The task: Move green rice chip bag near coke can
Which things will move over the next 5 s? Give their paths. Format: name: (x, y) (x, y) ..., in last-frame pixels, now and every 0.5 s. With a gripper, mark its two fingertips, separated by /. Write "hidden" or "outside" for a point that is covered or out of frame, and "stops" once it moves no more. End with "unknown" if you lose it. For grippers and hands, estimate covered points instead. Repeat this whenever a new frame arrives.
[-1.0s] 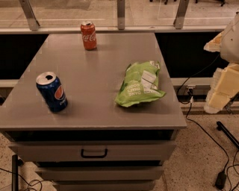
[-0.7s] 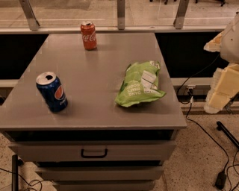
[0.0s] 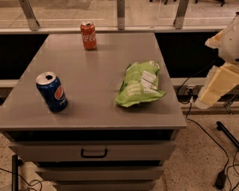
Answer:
green rice chip bag: (140, 84) (140, 84) (140, 84) (140, 84) (140, 84) (140, 84) (139, 84) (137, 84) (134, 83) (135, 78) (137, 68)
robot gripper with yellow fingers: (199, 105)/(206, 43) (185, 99)/(194, 44) (171, 93)/(182, 44) (159, 91)/(172, 47) (155, 97)/(166, 53) (150, 103)/(161, 60) (145, 107)/(155, 63) (139, 109)/(149, 66) (136, 106)/(146, 71) (137, 96)/(145, 71) (140, 79)/(149, 62)

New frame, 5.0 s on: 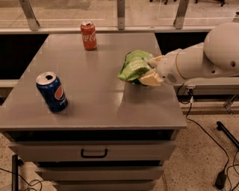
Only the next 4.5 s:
green rice chip bag: (137, 68) (135, 68) (134, 60) (134, 48) (134, 37) (128, 36) (122, 35) (116, 35) (112, 37) (108, 38)
robot gripper with yellow fingers: (140, 79)/(149, 62) (137, 76)/(147, 61) (136, 67)/(145, 53) (135, 54)/(144, 43) (135, 41)/(143, 32) (130, 40)/(139, 31) (124, 39)/(132, 30) (118, 39)/(126, 30) (114, 40)/(121, 31) (110, 41)/(117, 32)

